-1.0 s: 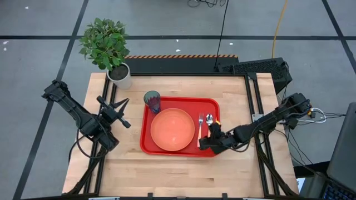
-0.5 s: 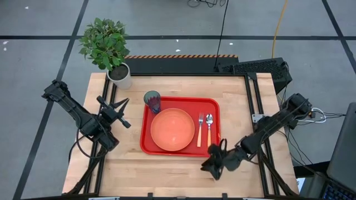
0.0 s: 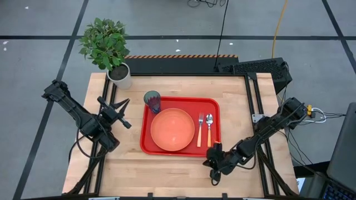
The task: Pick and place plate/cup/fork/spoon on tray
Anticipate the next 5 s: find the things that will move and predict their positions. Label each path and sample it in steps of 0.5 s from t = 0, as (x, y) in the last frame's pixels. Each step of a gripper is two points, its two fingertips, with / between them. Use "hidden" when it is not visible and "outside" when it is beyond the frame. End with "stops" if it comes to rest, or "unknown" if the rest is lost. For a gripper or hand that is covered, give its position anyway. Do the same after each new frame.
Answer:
robot's left gripper: (129, 99)/(130, 100) (129, 99)/(130, 100) (130, 99)/(130, 100) (130, 99)/(131, 100) (130, 99)/(131, 100) (130, 100)/(131, 100) (127, 103)/(128, 104) (122, 111)/(122, 111) (127, 115)/(127, 115) (142, 112)/(142, 112) (143, 108)/(143, 108)
robot's right gripper: (203, 165)/(203, 164) (206, 164)/(206, 164) (206, 160)/(206, 160) (207, 158)/(207, 158) (207, 156)/(207, 156) (209, 156)/(209, 156) (209, 149)/(209, 149) (219, 134)/(219, 134) (223, 127)/(223, 127) (221, 129)/(221, 129) (222, 123)/(222, 123)

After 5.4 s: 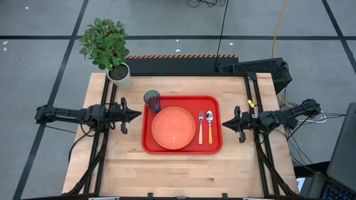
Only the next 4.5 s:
robot's left gripper: (142, 113)/(142, 113) (139, 113)/(139, 113) (138, 119)/(138, 119) stops

